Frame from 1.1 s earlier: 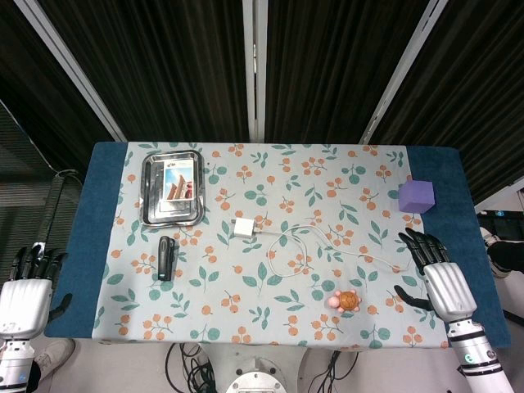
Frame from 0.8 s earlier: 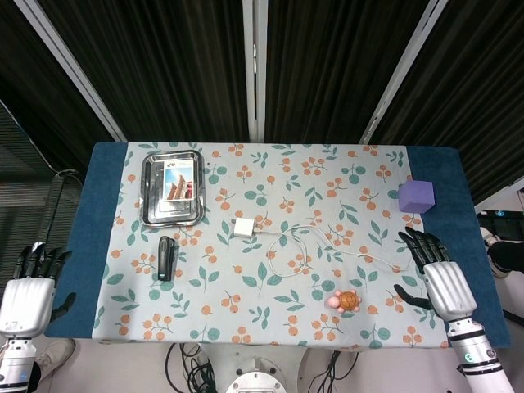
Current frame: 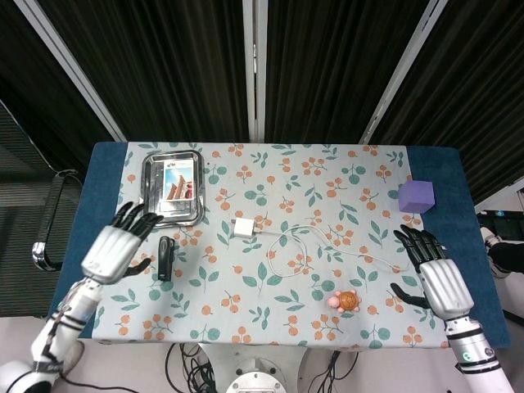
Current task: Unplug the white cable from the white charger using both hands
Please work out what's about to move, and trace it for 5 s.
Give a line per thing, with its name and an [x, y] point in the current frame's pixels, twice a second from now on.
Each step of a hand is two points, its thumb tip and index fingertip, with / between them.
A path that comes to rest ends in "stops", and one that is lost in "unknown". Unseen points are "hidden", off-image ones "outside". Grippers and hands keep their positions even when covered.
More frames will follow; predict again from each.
white charger: [244, 228] [244, 228] [244, 228] [244, 228] [245, 229] [248, 232] [235, 233] [241, 240] [247, 241] [248, 241] [241, 237]
left robot hand: [149, 260]/[162, 217] [219, 236]/[237, 199] [241, 241]/[253, 211] [237, 239]/[246, 211] [238, 239]/[247, 213] [242, 242]/[249, 217] [230, 246]/[237, 219] [237, 252]/[243, 225] [242, 254]/[250, 227] [243, 253]/[251, 227] [236, 250]/[242, 224]
right robot hand: [391, 284]/[395, 231] [393, 282]/[396, 228] [396, 283]/[400, 229] [398, 283]/[401, 230] [399, 284]/[403, 230] [366, 278]/[364, 223] [300, 263]/[292, 225] [273, 250]/[269, 231] [263, 248]/[260, 235] [262, 247]/[260, 237] [273, 246]/[271, 237]

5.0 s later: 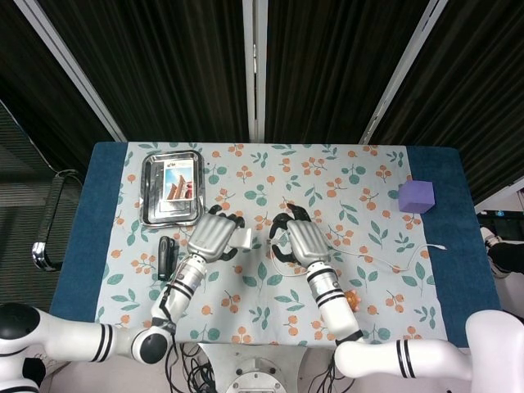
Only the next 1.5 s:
white charger: [241, 237] [226, 237] stops
left robot hand: [236, 250]/[242, 224] [219, 250]/[226, 223] [211, 244]/[221, 211] [99, 229]/[93, 193]
right robot hand: [273, 246]/[271, 237] [296, 250]/[295, 240] [300, 259]/[298, 212] [350, 247]/[347, 198]

